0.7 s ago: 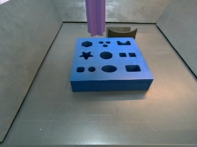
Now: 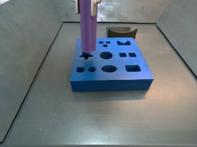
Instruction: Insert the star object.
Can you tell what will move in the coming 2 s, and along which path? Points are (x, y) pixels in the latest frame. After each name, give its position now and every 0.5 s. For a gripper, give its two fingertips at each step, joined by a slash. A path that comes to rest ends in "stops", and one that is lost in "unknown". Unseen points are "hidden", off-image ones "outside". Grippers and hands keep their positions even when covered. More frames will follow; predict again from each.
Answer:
purple star peg: (88, 25) (87, 28) (86, 31) (86, 38) (86, 46)
robot gripper: (79, 13)/(93, 16) (78, 17)/(91, 20) (77, 21)/(88, 24) (77, 27)/(88, 31) (78, 35)/(89, 39)

